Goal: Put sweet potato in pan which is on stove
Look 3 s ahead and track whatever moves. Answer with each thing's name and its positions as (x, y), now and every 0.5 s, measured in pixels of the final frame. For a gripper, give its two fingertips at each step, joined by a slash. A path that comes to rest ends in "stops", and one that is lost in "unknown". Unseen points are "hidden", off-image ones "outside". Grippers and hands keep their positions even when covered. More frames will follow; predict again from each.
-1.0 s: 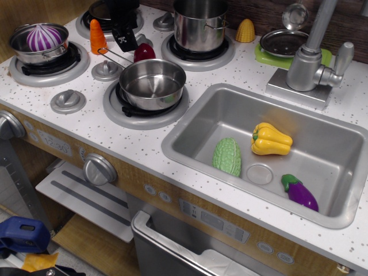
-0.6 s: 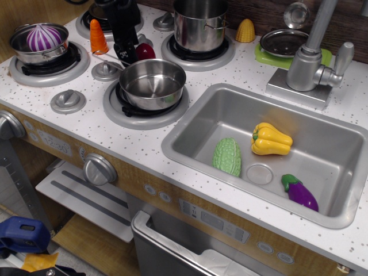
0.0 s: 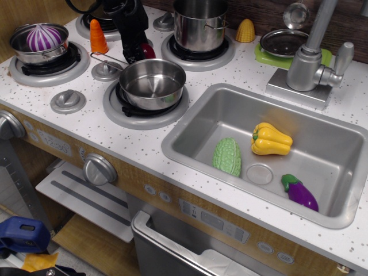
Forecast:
dark red toy sweet potato: (144, 55) (148, 52) (150, 46) (148, 38) (148, 41) (156, 68) (154, 86)
black robot gripper: (136, 64)/(144, 47) (141, 63)/(150, 50) (147, 59)/(152, 47) (147, 53)/(150, 39) (150, 58)/(150, 44) (162, 83)/(158, 68) (159, 86)/(151, 68)

